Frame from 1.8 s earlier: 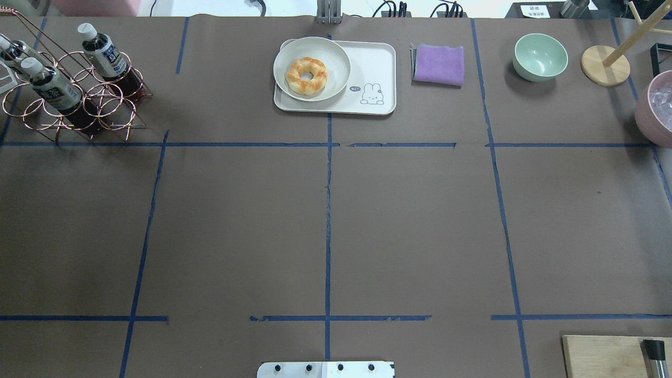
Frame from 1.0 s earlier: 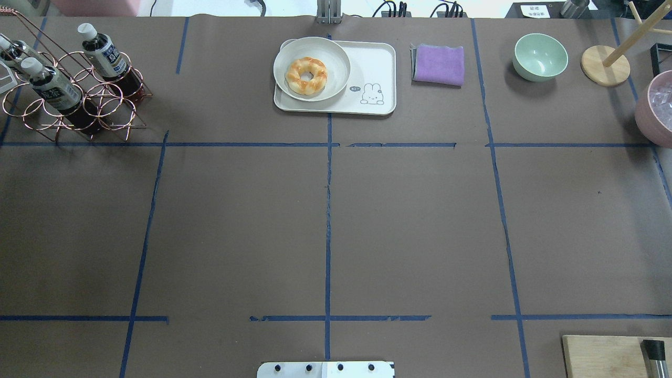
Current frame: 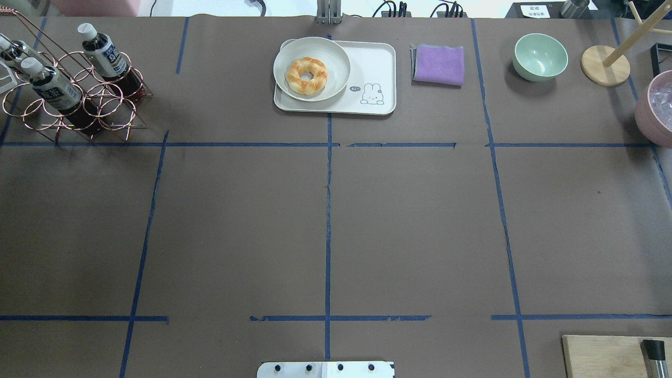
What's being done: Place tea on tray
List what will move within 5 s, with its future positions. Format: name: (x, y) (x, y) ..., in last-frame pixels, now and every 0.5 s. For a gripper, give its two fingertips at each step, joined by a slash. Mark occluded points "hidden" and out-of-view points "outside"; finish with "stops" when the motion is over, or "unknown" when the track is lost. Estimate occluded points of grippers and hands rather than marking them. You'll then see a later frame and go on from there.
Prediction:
robot's left gripper: outside outside outside outside outside/(7, 110) outside/(25, 80) outside/(35, 76) (12, 77)/(49, 79) (24, 72)/(58, 74) stops

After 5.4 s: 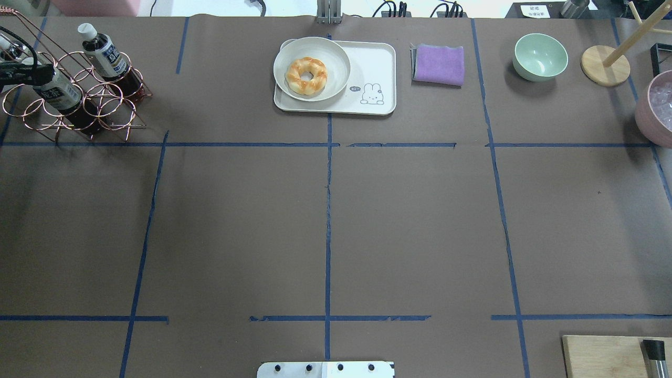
dark tea bottle with white cap: (63, 98) (63, 98) (63, 98) (62, 97) (58, 94) (52, 88) (47, 84) (40, 76) (31, 69) (43, 69) (113, 90)
robot's left gripper: (20, 67)/(53, 69) (23, 65)/(54, 67) (21, 64)/(51, 66) (25, 64)/(48, 66) (22, 57)/(38, 58) (13, 50)/(29, 50) (5, 46)/(22, 47) outside/(6, 37) outside outside (73, 36)/(93, 36)

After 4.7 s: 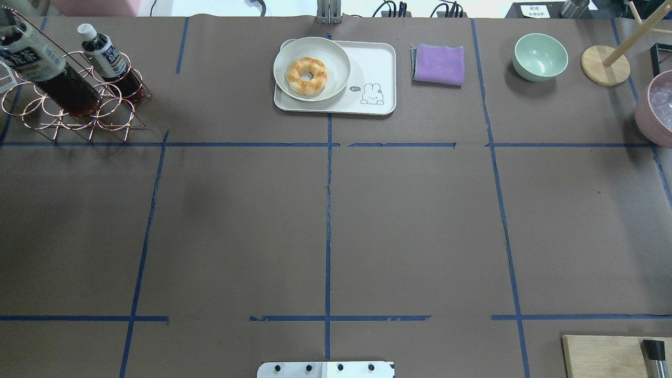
dark tea bottle with white cap: (50, 70) (153, 103) (238, 139) (301, 173) (328, 185) (338, 189) stops
robot's left gripper: outside/(13, 17) (120, 53)/(140, 54) (215, 100)/(234, 101) (285, 132)/(303, 133) (317, 145)/(334, 146) (319, 145)/(337, 146) (305, 143)/(352, 146) (284, 123)/(333, 127) (192, 118)/(239, 124) (100, 160)/(147, 170) (29, 163)/(79, 175)
robot's right gripper: outside outside outside outside outside outside outside outside outside (626, 83)/(667, 91) (517, 75)/(564, 86)

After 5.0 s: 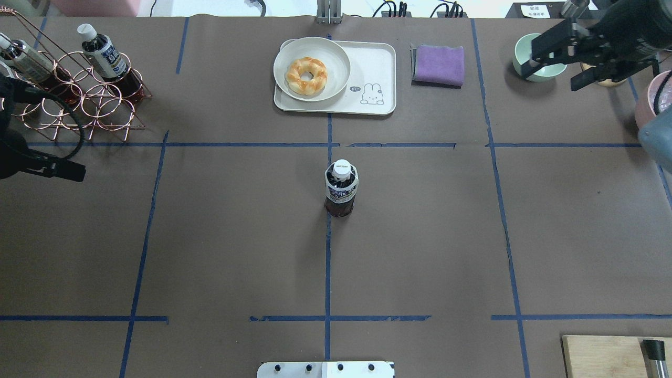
dark tea bottle with white cap: (340, 189) (340, 189) (340, 189) (340, 189) (340, 189) (340, 189) (340, 189) (340, 189) (340, 189) (341, 178) (342, 162)
robot's left gripper: (33, 163)/(83, 175) outside/(23, 175) outside outside stops
robot's right gripper: (522, 75)/(568, 86) (421, 103)/(473, 113) (341, 134)/(393, 144) (323, 161)/(373, 168) (324, 168)/(370, 172) (328, 170)/(365, 172) (332, 171)/(363, 172) (326, 169)/(356, 170) (326, 169)/(355, 170) (328, 170)/(356, 171) (336, 168)/(353, 169)

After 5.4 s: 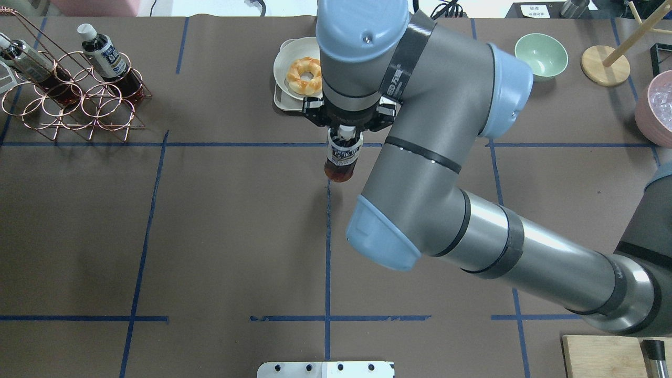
dark tea bottle with white cap: (343, 150) (359, 91) (372, 47) (378, 42) (375, 45) (373, 47) (370, 49) stops
robot's right gripper: (339, 129)/(357, 130) (352, 52)/(369, 53) (374, 11)/(391, 12) (380, 14)/(396, 14) (375, 18)/(390, 18) (374, 21)/(389, 21) (373, 22)/(393, 22) (362, 11)/(404, 11) (405, 30)/(451, 30) (492, 74)/(537, 66) (602, 85)/(642, 77)

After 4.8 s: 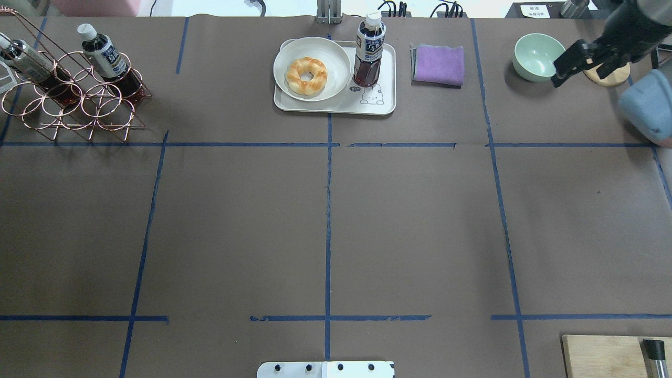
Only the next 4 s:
robot's right gripper: (561, 83)/(603, 75) (667, 103)/outside outside outside outside outside outside stops

